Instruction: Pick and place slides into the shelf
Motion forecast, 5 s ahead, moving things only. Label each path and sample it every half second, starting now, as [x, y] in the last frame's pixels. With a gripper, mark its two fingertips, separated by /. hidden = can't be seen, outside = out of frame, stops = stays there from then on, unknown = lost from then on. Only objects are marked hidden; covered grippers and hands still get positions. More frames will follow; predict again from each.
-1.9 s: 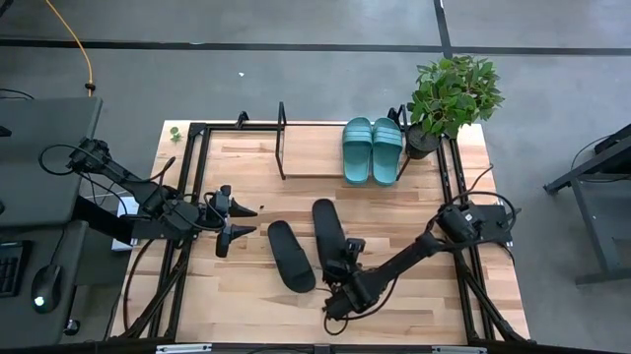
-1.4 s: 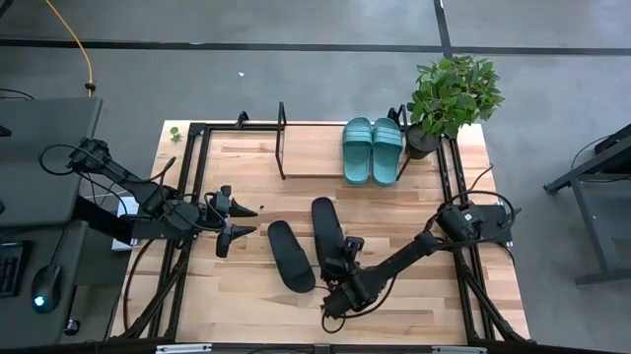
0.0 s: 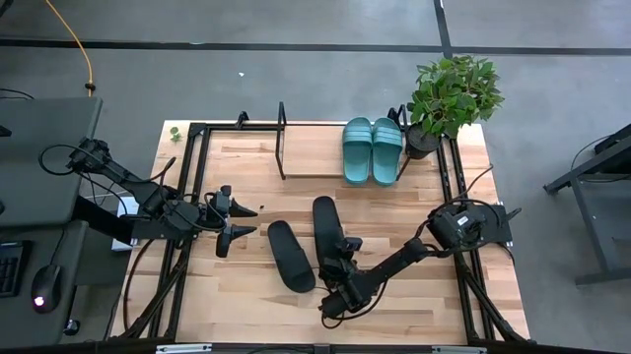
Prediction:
black slide sandal: [329, 235] [329, 235] [329, 233] [329, 228] [328, 223] [330, 200] [332, 176] [334, 152] [327, 150] [319, 148] [319, 148]
robot's left gripper: [258, 216]/[258, 228] [258, 216]/[258, 228] [258, 216]/[258, 228] [257, 217]/[257, 230] [257, 211]/[257, 224] [255, 202]/[256, 216] [253, 190]/[255, 204] [258, 168]/[261, 181] stops
robot's right gripper: [332, 247]/[334, 242] [333, 246]/[333, 246] [334, 243]/[334, 243] [336, 231]/[336, 231] [336, 216]/[336, 216] [335, 197]/[335, 197] [338, 168]/[338, 168] [343, 150]/[343, 150] [328, 145]/[328, 145] [325, 138]/[325, 138] [327, 138]/[327, 138]

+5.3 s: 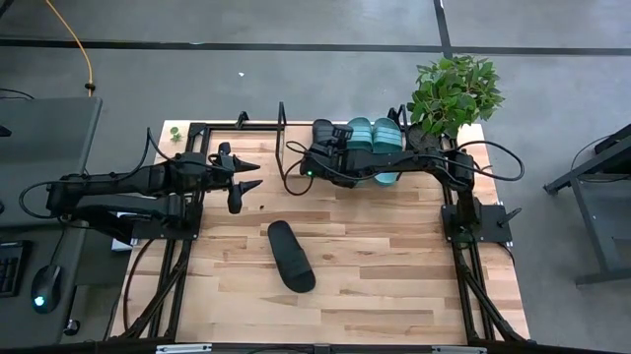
robot's left gripper: [260, 167]/[263, 179] [260, 167]/[263, 179] [260, 167]/[263, 179] [260, 167]/[263, 179] [260, 167]/[263, 179] [260, 167]/[263, 180] [261, 170]/[264, 182] [263, 176]/[264, 188] [259, 190]/[259, 201] [262, 206]/[260, 216] [268, 229]/[266, 239]
robot's right gripper: [332, 139]/[332, 139] [337, 140]/[337, 140] [333, 153]/[333, 153] [332, 150]/[332, 150] [333, 152]/[333, 152] [331, 159]/[333, 151] [328, 164]/[331, 154] [309, 185]/[311, 175] [304, 208]/[307, 197] [303, 232]/[305, 221] [300, 255]/[301, 243]

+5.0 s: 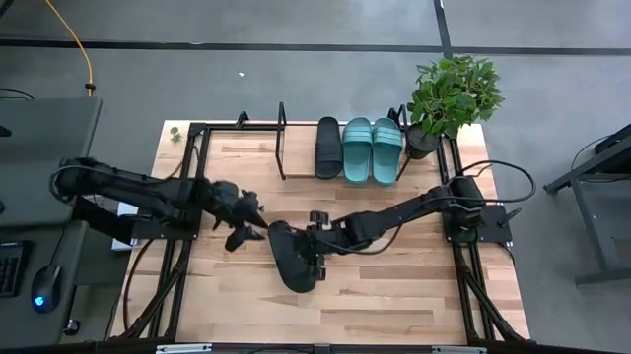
robot's left gripper: [268, 229]/[266, 239] [274, 253]/[271, 264] [279, 260]/[277, 271] [280, 256]/[279, 267] [282, 257]/[281, 268] [286, 264]/[283, 275] [285, 268]/[284, 270] [287, 269]/[287, 269] [285, 271]/[285, 271] [281, 272]/[281, 273] [277, 273]/[276, 274]
robot's right gripper: [300, 255]/[301, 243] [303, 270]/[305, 258] [303, 286]/[304, 274] [302, 291]/[303, 279] [301, 291]/[302, 279] [301, 291]/[302, 279] [301, 291]/[302, 279] [298, 285]/[298, 273] stops

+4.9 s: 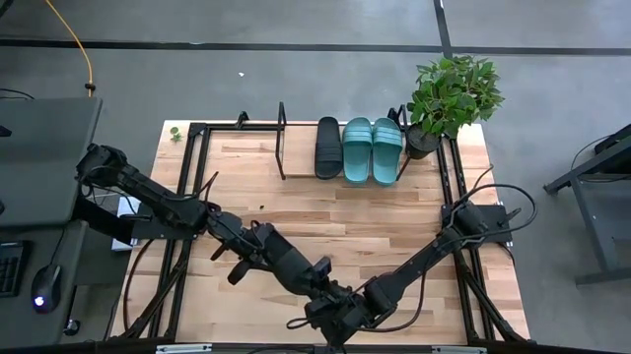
black slide sandal: [286, 262] [284, 266] [282, 270] [279, 273] [279, 273] [282, 268] [283, 242] [285, 216] [293, 180] [301, 148] [299, 140]
robot's left gripper: [278, 271]/[277, 272] [276, 277]/[275, 278] [276, 277]/[275, 278] [275, 278]/[274, 279] [275, 277]/[273, 280] [282, 261]/[276, 274] [272, 241]/[266, 256] [256, 217]/[253, 233] [251, 203]/[250, 219] stops
robot's right gripper: [300, 285]/[298, 275] [300, 279]/[299, 269] [296, 272]/[295, 263] [293, 267]/[293, 267] [291, 269]/[291, 269] [296, 270]/[296, 270] [299, 247]/[299, 247] [301, 219]/[301, 219] [307, 182]/[307, 182] [316, 150]/[316, 150] [312, 141]/[312, 141]

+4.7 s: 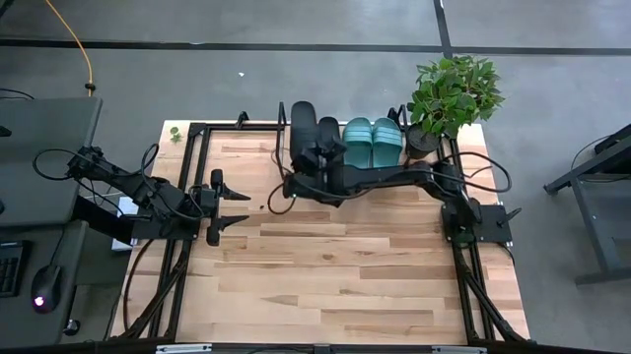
black slide sandal: [304, 139] [296, 142] [299, 149] stops
robot's right gripper: [317, 142]/[317, 142] [308, 143]/[308, 143] [309, 150]/[309, 150] [310, 152]/[310, 152] [309, 153]/[309, 153] [310, 156]/[310, 156] [310, 157]/[310, 157] [306, 159]/[309, 154] [304, 158]/[309, 151] [307, 159]/[313, 151] [310, 168]/[315, 159]

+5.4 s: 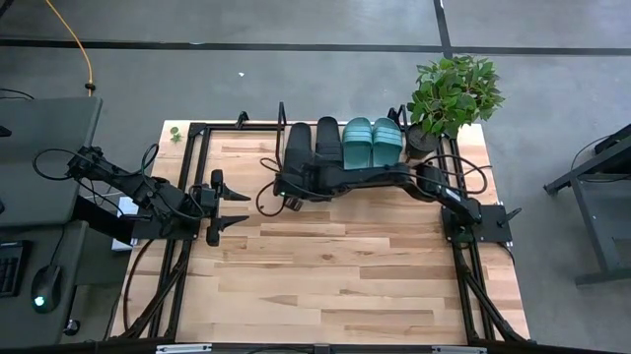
robot's left gripper: [251, 200]/[250, 216] [250, 200]/[250, 216] [249, 218]/[245, 232] [249, 220]/[244, 235] [250, 214]/[246, 230] [250, 213]/[247, 228] [250, 213]/[247, 228] [250, 213]/[247, 228] [250, 202]/[250, 216] [250, 196]/[250, 211] [244, 191]/[245, 206]
robot's right gripper: [296, 180]/[301, 171] [272, 200]/[276, 190] [264, 216]/[268, 206] [267, 230]/[269, 217] [274, 238]/[274, 225] [288, 238]/[287, 224] [308, 225]/[306, 210] [343, 212]/[341, 197] [388, 197]/[385, 184] [384, 201]/[382, 188] [378, 205]/[376, 192]

